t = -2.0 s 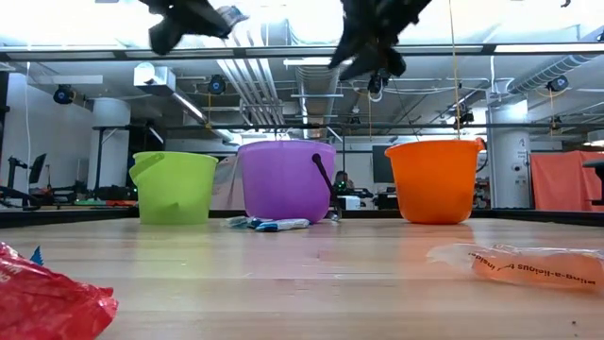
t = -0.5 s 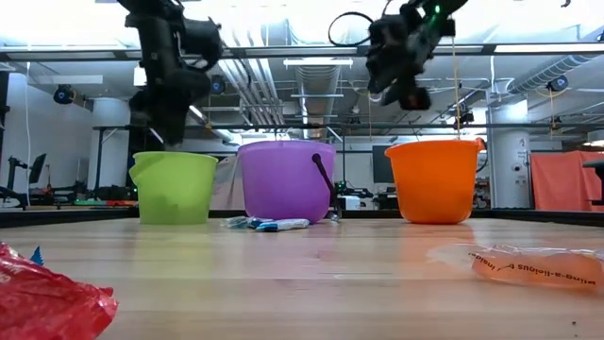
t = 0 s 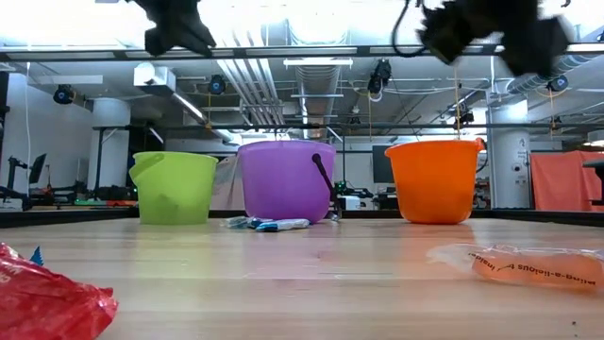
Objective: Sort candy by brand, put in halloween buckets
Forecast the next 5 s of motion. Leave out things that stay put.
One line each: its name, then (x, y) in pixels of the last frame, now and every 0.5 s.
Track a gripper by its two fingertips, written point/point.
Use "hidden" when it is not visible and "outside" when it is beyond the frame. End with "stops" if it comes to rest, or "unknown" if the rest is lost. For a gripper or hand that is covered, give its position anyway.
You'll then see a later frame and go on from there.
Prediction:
red candy packet: hidden hidden hidden hidden (599, 221) (489, 156) (401, 105) hidden hidden hidden hidden
white and blue candy bar: (28, 261) (28, 261) (28, 261) (28, 261) (28, 261) (28, 261) (28, 261) (28, 261) (28, 261) (28, 261) (25, 247)
robot's left gripper: (211, 55)/(214, 49) (209, 58)/(211, 53) (218, 83)/(221, 79) (219, 86)/(222, 82) (219, 84)/(221, 80) (218, 83)/(220, 79) (160, 55)/(161, 41) (108, 24)/outside outside outside outside
robot's right gripper: (520, 38)/(535, 58) outside outside outside outside (527, 148)/(525, 150) (426, 115)/(428, 115) (432, 124)/(440, 125) (424, 121)/(434, 124) (421, 117)/(429, 120) (417, 116)/(425, 119)

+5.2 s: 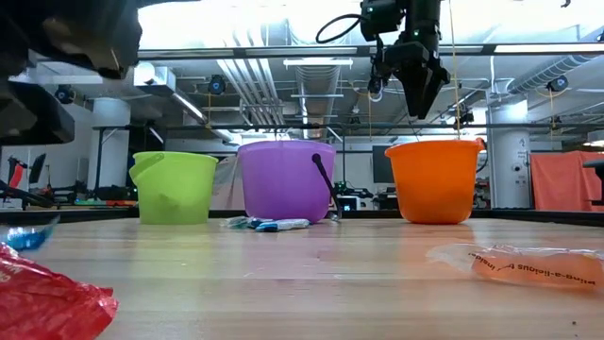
white and blue candy bar: (23, 236) (142, 39) hidden hidden hidden hidden hidden hidden hidden hidden hidden
orange candy in clear wrapper: (527, 266) (527, 266) (527, 266) (527, 266) (527, 266) (527, 266) (522, 264) (478, 171) (374, 125) (304, 108) hidden
robot's left gripper: outside (138, 48)/(138, 47) (167, 103)/(167, 103) (161, 147)/(162, 147) (168, 149)/(173, 149) (195, 50)/(200, 36) outside outside outside (80, 21)/outside outside
robot's right gripper: (416, 116)/(423, 120) (416, 114)/(424, 118) (420, 100)/(430, 107) outside outside (527, 150)/(485, 176) (508, 219)/(473, 233) (490, 204)/(488, 205) (310, 72)/(311, 73) (296, 113)/(300, 118) (323, 101)/(330, 112)

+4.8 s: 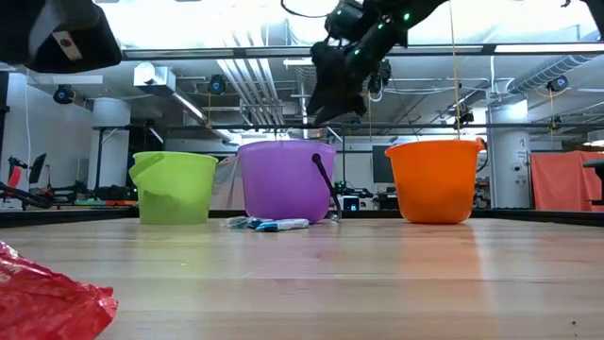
red candy packet: (45, 300) (45, 300) (123, 117) (170, 7) hidden hidden hidden hidden hidden hidden hidden
robot's left gripper: (2, 46)/outside (29, 184)/outside outside outside outside outside outside (253, 54)/(263, 46) (235, 55)/(241, 50) (243, 45)/(246, 41) (245, 44)/(248, 40)
robot's right gripper: (307, 114)/(314, 124) (338, 54)/(342, 69) (368, 2)/(369, 20) outside outside outside outside (430, 118)/(438, 117) (426, 45)/(440, 69) outside outside

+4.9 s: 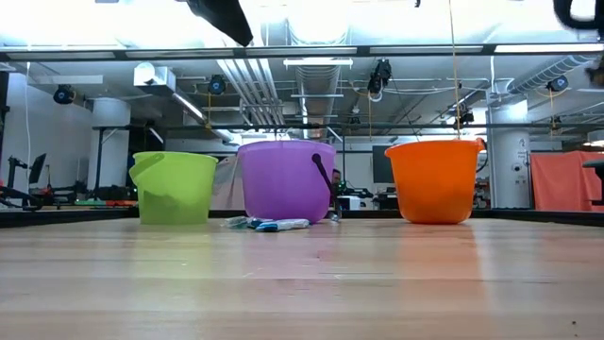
robot's left gripper: (245, 44)/(248, 40) (246, 43)/(249, 40) (246, 43)/(249, 39) (246, 43)/(249, 39) (247, 43)/(249, 39) (242, 37)/(244, 33) outside outside outside outside (168, 131)/(169, 130)
robot's right gripper: outside outside outside outside outside (558, 98)/(558, 102) outside outside outside outside (299, 15)/(311, 34)

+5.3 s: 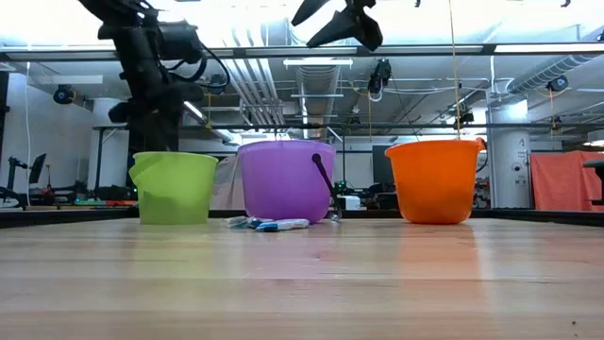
white and blue candy bar: (282, 225) (292, 225) (302, 226) (325, 228) (357, 231) (354, 231) (352, 231) (324, 192) (288, 141) (248, 74) (226, 29)
robot's left gripper: (166, 152)/(174, 150) (181, 95)/(192, 85) (177, 15)/outside (173, 23)/(180, 4) (176, 25)/(183, 7) (177, 24)/(183, 6) (181, 30)/(189, 12) (183, 28)/(188, 10) (166, 4)/outside (203, 48)/(182, 13) (226, 28)/(215, 9)
robot's right gripper: (295, 24)/(307, 43) (278, 135)/(296, 145) (271, 209)/(286, 207) (317, 204)/(326, 201) (386, 85)/(376, 95) (388, 186)/(370, 186) (370, 239)/(357, 237) (356, 205)/(354, 206) (291, 117)/(291, 118) (259, 55)/(259, 56) (238, 11)/(237, 12)

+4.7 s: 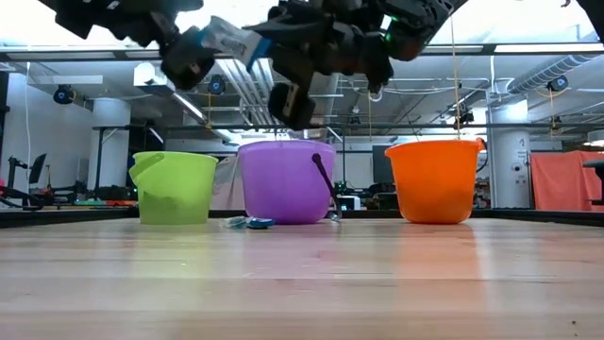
white and blue candy bar: (233, 42) (221, 20) (176, 83) (177, 133) hidden hidden hidden hidden hidden hidden hidden
robot's left gripper: (220, 46)/(200, 11) (218, 16)/(216, 12) (176, 74)/(176, 74) (175, 132)/(174, 132) (183, 139)/(182, 138) (163, 65)/(165, 60) outside outside (283, 25)/outside (515, 143)/outside outside
robot's right gripper: (245, 28)/(245, 29) (235, 4)/(235, 8) (276, 88)/(287, 113) (526, 12)/(545, 42) outside outside (438, 92)/(444, 99) (396, 81)/(398, 83) (425, 117)/(433, 118) (426, 76)/(436, 86) (428, 69)/(437, 80)

